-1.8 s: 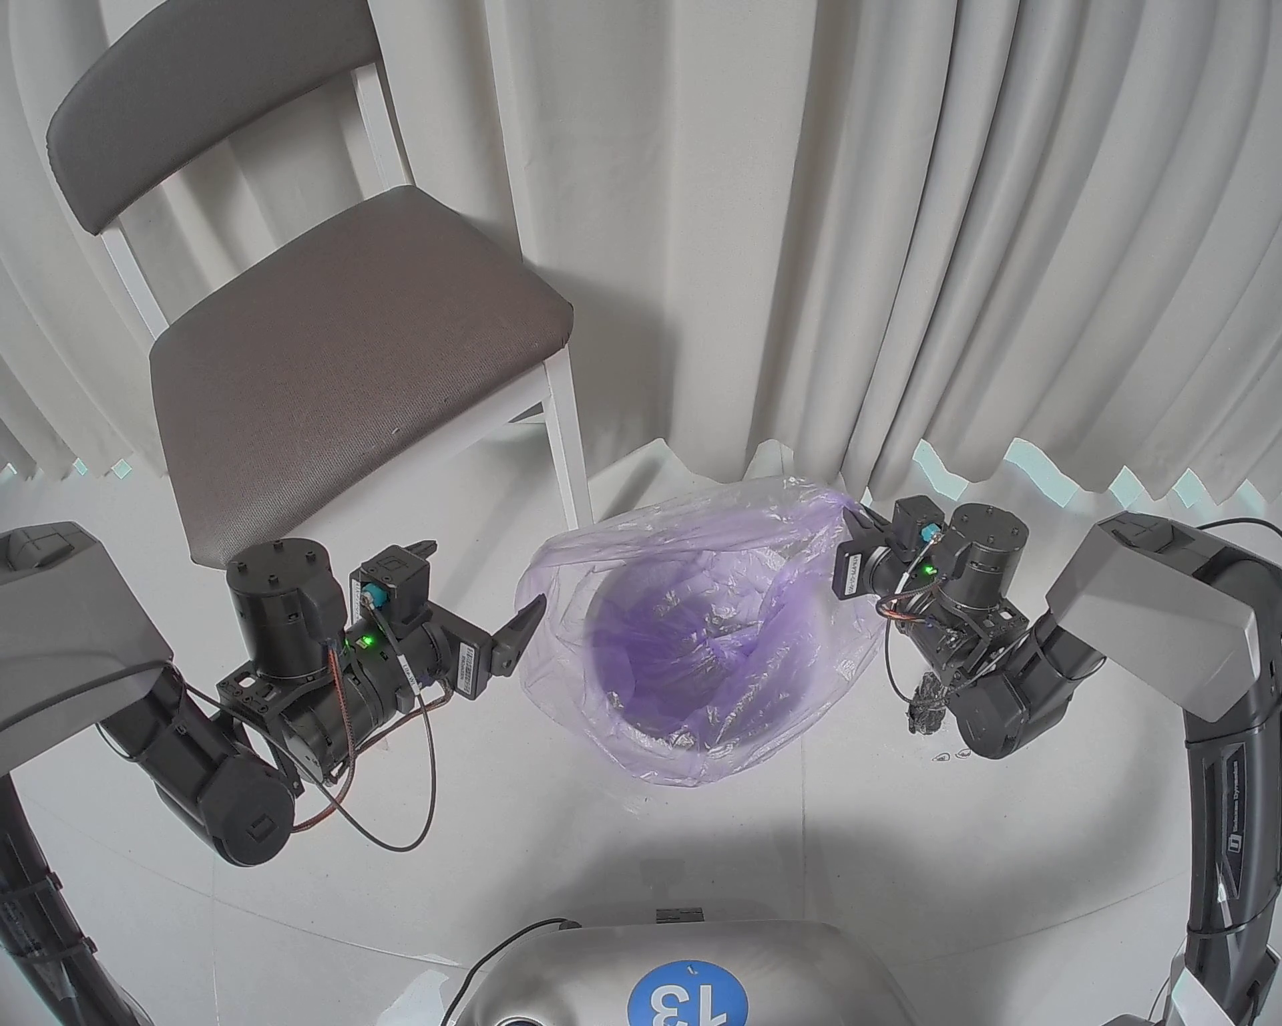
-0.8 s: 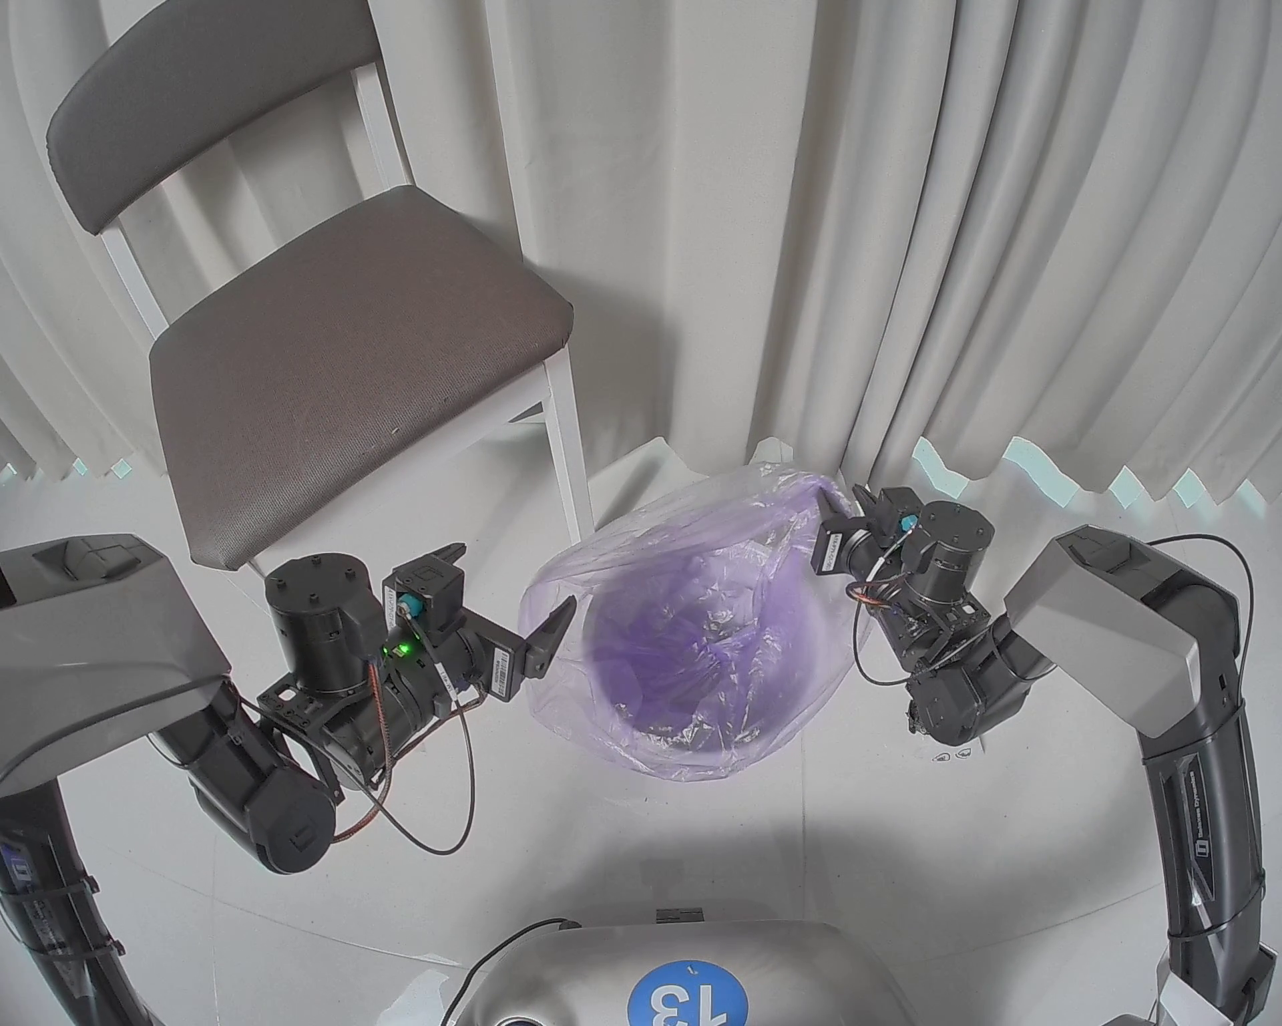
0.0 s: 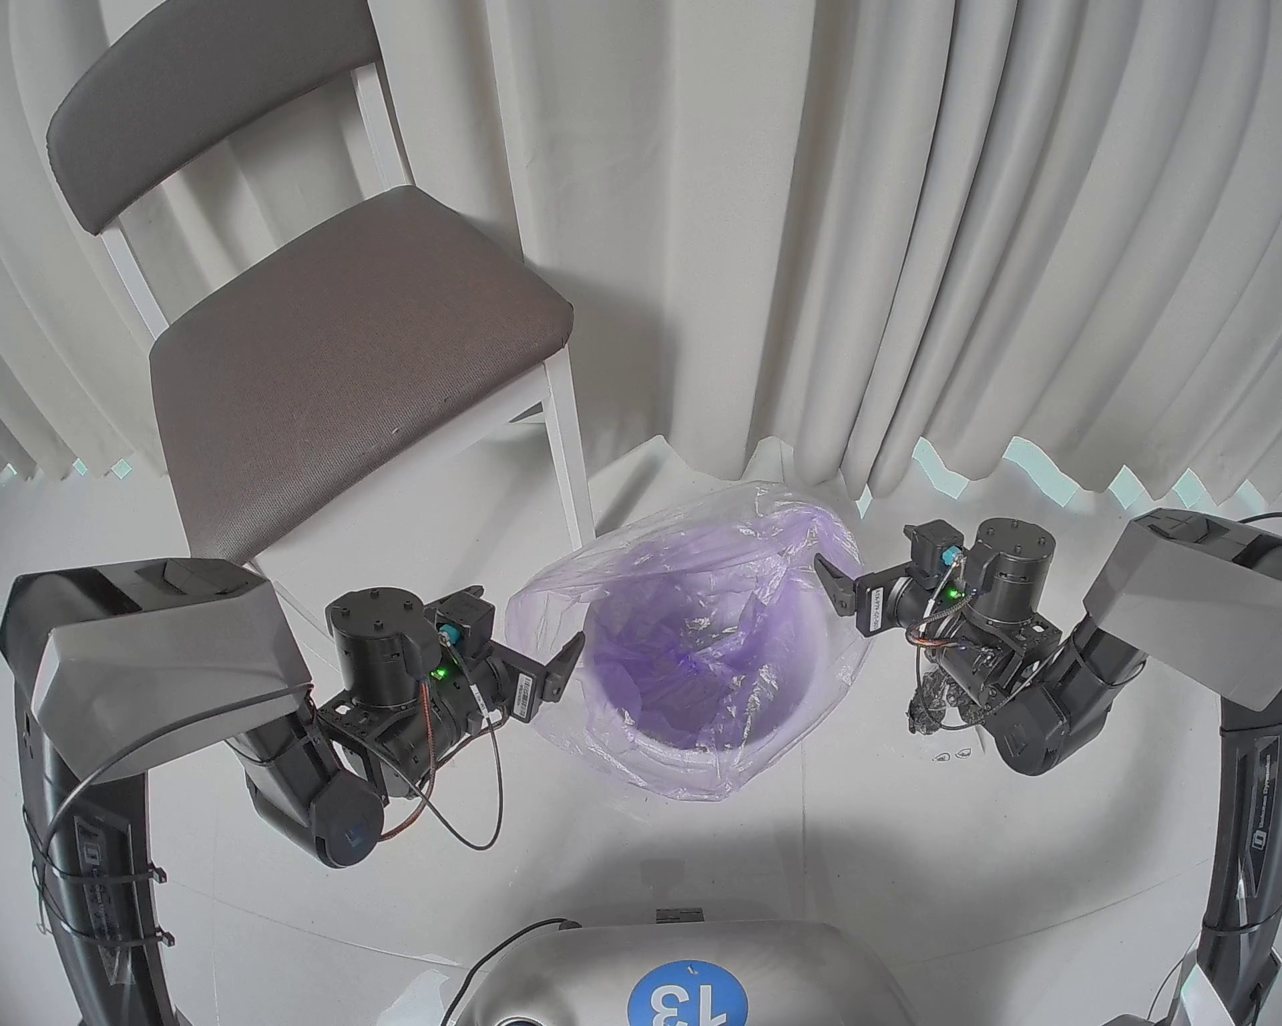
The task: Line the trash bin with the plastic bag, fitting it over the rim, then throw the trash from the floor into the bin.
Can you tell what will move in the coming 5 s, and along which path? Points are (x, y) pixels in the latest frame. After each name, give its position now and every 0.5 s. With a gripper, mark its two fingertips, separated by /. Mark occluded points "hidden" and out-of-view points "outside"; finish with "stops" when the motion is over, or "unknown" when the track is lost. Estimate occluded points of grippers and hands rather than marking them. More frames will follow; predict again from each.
purple plastic bag: (693, 639) (695, 639) (693, 629) (694, 638) (693, 650) (687, 668) stops
robot's left gripper: (482, 600)/(576, 647) (466, 580)/(560, 612) (465, 543)/(559, 559) (464, 555)/(555, 565) (460, 573)/(549, 583) (465, 606)/(551, 619) (480, 656)/(563, 680) (464, 657)/(546, 685) (438, 655)/(515, 703) (476, 676)/(549, 733) (498, 697)/(571, 751)
robot's right gripper: (820, 558)/(904, 534) (809, 532)/(892, 517) (808, 504)/(890, 499) (804, 524)/(884, 519) (800, 553)/(878, 546) (800, 581)/(877, 573) (800, 620)/(875, 609) (816, 633)/(891, 616) (875, 619)/(953, 588) (835, 616)/(918, 577) (818, 622)/(903, 582)

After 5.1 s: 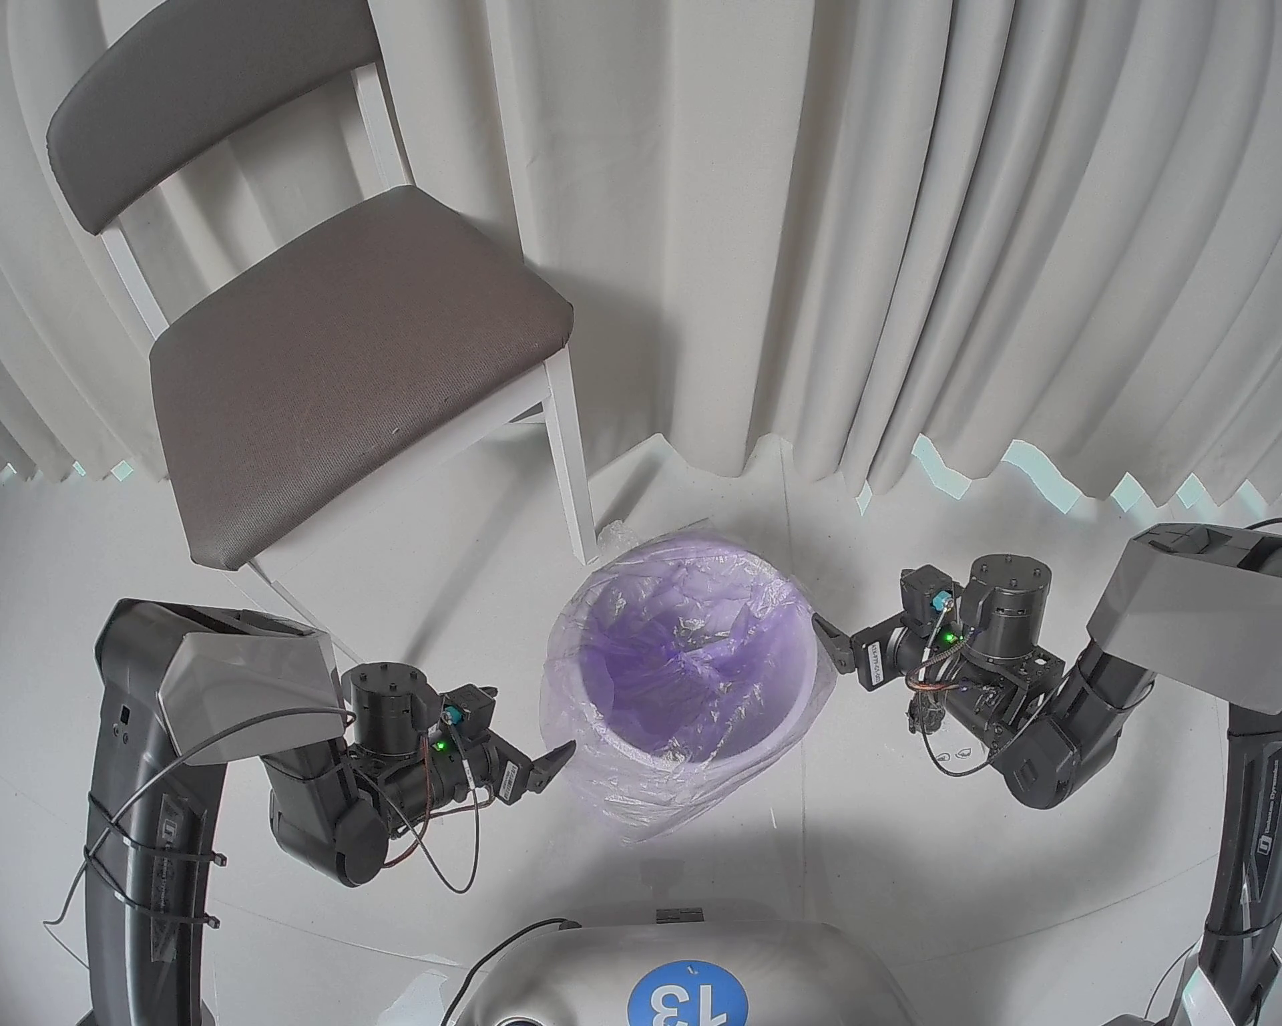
robot's right gripper: (817, 617)/(901, 577) (794, 626)/(883, 585) (764, 626)/(855, 587) (732, 611)/(836, 585) (728, 664)/(832, 638) (806, 661)/(811, 660) (844, 683)/(848, 682) (824, 681)/(829, 680) (824, 647)/(828, 647) (847, 649)/(850, 650) (817, 659)/(820, 659)

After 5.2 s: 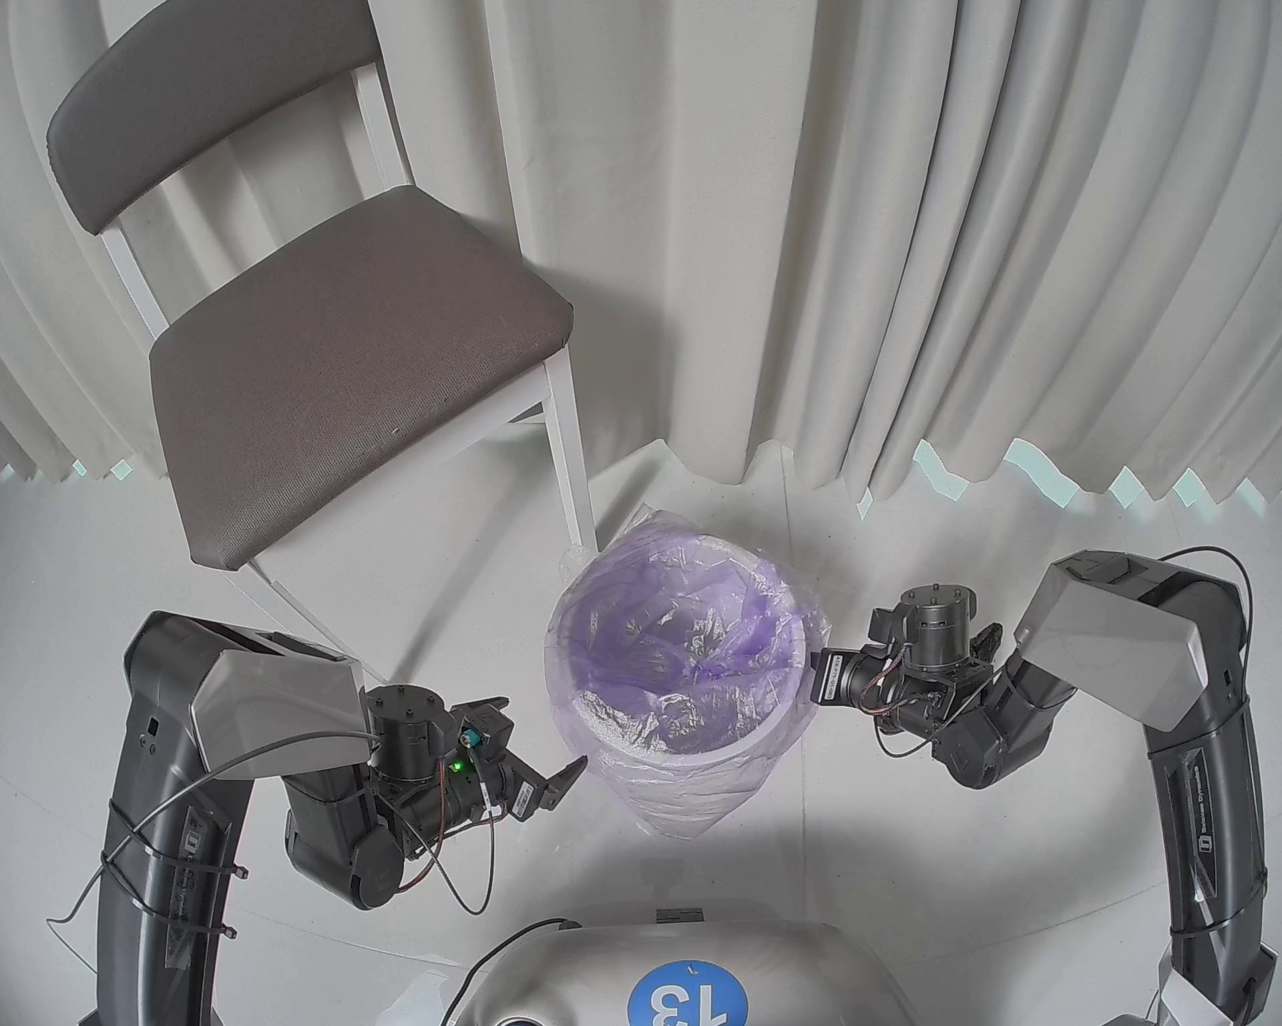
robot's right gripper: (807, 661)/(810, 662) (792, 684)/(852, 683) (850, 678)/(923, 654) (747, 679)/(821, 628) (712, 750)/(759, 667) (692, 753)/(731, 669) (702, 722)/(704, 718) (707, 755)/(708, 751) (697, 752)/(703, 736) (671, 782)/(704, 693) (664, 776)/(701, 698)

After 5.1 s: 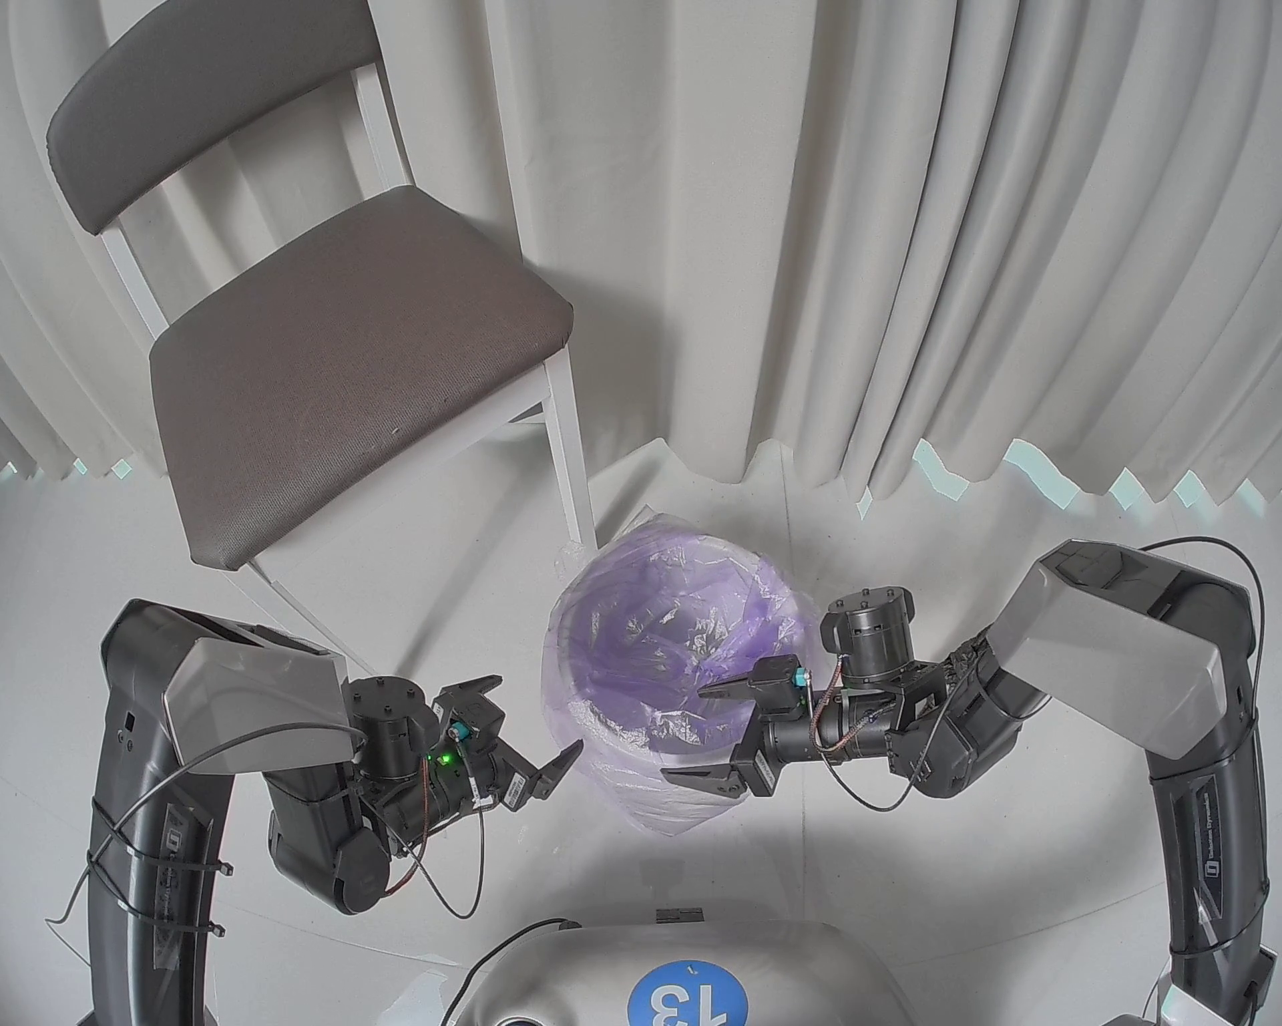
purple plastic bag: (683, 669) (677, 667) (674, 664) (672, 658) (675, 639) (679, 631) stops
round white trash bin: (683, 647) (681, 647) (681, 647) (681, 643) (679, 623) stops
robot's left gripper: (504, 687)/(579, 750) (504, 686)/(579, 750) (504, 685)/(579, 749) (501, 675)/(578, 740) (504, 663)/(582, 730) (501, 651)/(581, 718) (493, 617)/(580, 673) (528, 579)/(616, 631) (559, 524)/(643, 587) (575, 537)/(646, 612) (552, 576)/(619, 653)
robot's right gripper: (666, 769)/(698, 703) (684, 741)/(685, 737) (680, 797)/(681, 793) (676, 794)/(677, 790) (680, 761)/(681, 757) (665, 827)/(696, 741) (684, 853)/(715, 756) (729, 749)/(793, 664) (827, 676)/(911, 624) (901, 639)/(987, 595) (910, 631)/(996, 586)

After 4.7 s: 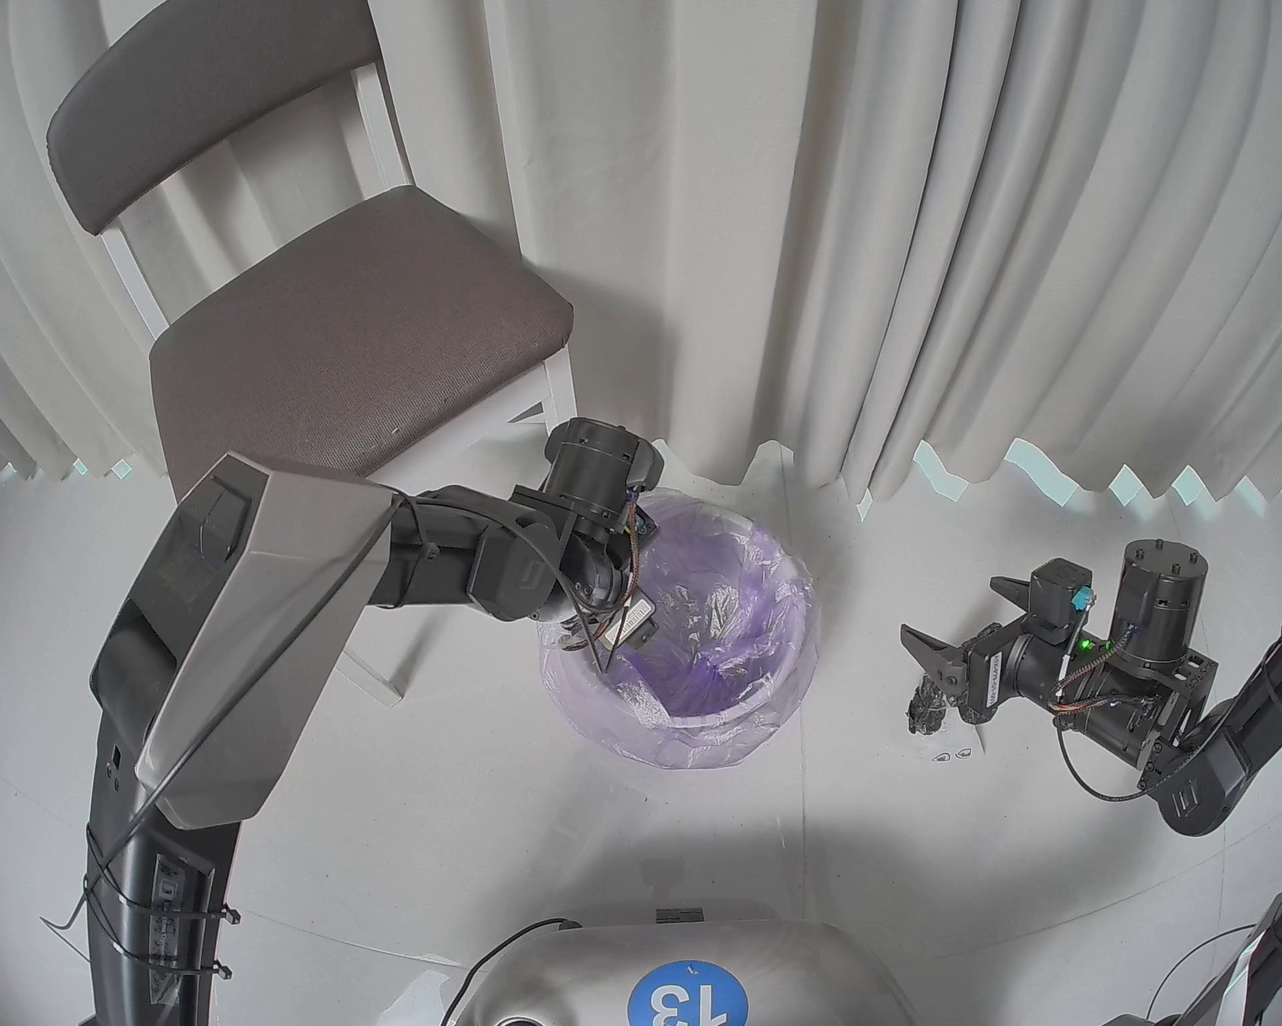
robot's left gripper: (573, 553)/(642, 628) (536, 585)/(603, 662) (506, 595)/(575, 669) (500, 603)/(571, 673) (512, 631)/(590, 686) (492, 674)/(572, 722) (476, 621)/(566, 666) (523, 512)/(615, 548) (556, 530)/(641, 567) (546, 508)/(631, 543) (530, 499)/(615, 531)
robot's right gripper: (907, 632)/(992, 588) (911, 631)/(997, 586) (911, 636)/(996, 588) (908, 638)/(994, 591) (903, 645)/(988, 598) (906, 627)/(990, 581) (930, 657)/(1001, 589) (947, 621)/(1021, 561) (958, 607)/(1032, 550) stops

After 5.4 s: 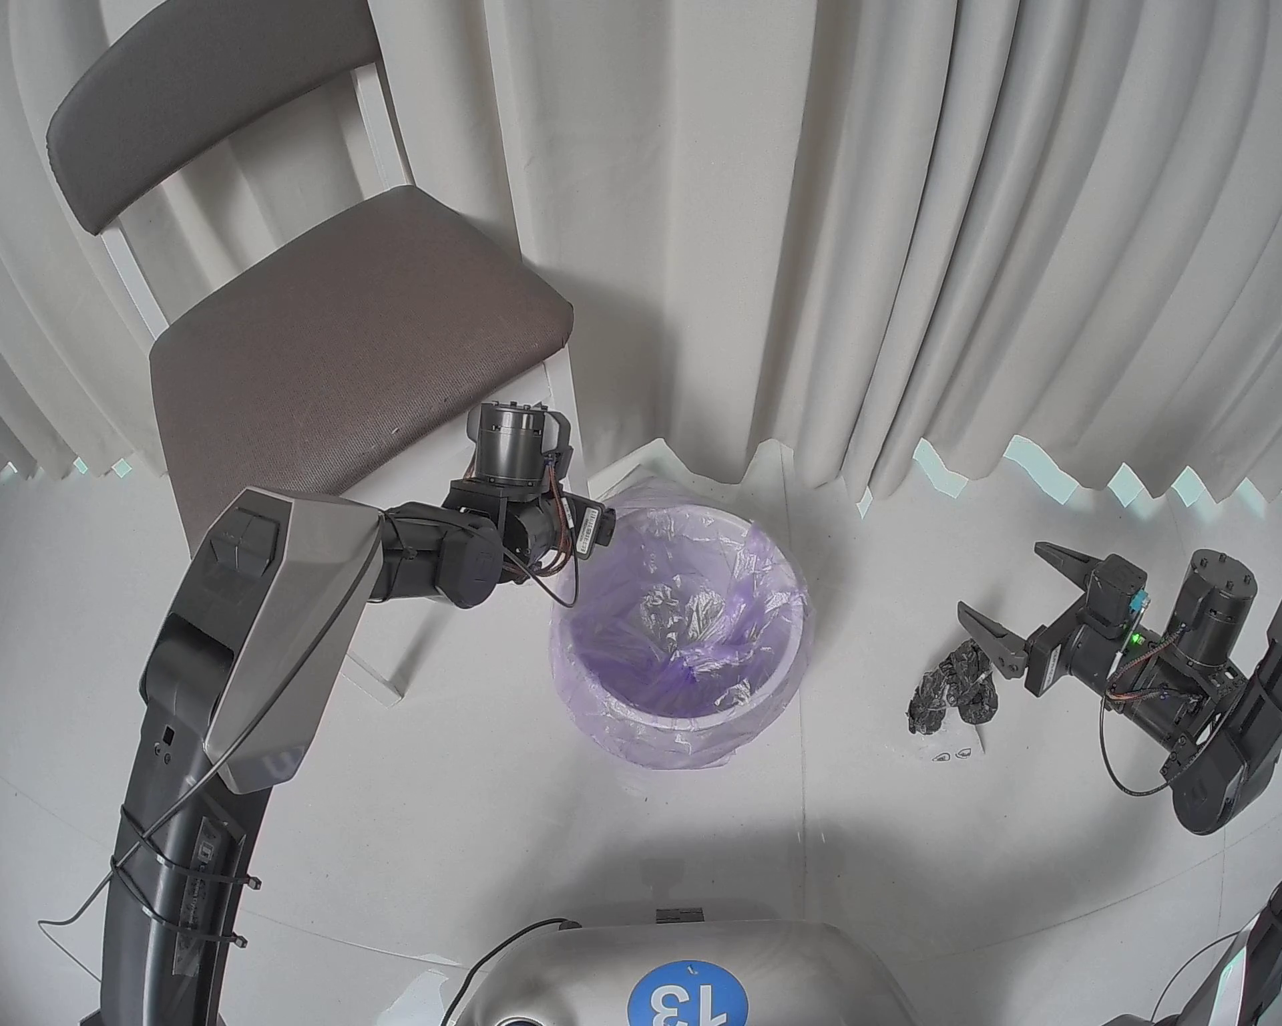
robot's left gripper: (522, 487)/(607, 517) (513, 492)/(597, 521) (496, 519)/(576, 546) (494, 545)/(576, 558) (486, 576)/(568, 568) (480, 555)/(564, 535) (476, 558)/(563, 540) (477, 582)/(562, 563) (458, 592)/(542, 576) (502, 641)/(584, 639) (446, 651)/(530, 649)
robot's right gripper: (962, 611)/(1035, 555) (960, 616)/(1033, 559) (955, 625)/(1028, 567) (955, 622)/(1028, 565) (953, 624)/(1027, 566) (941, 628)/(1014, 570) (940, 623)/(1014, 567) (943, 619)/(1018, 564) (944, 620)/(1018, 565) (948, 616)/(1023, 562) (957, 608)/(1031, 555)

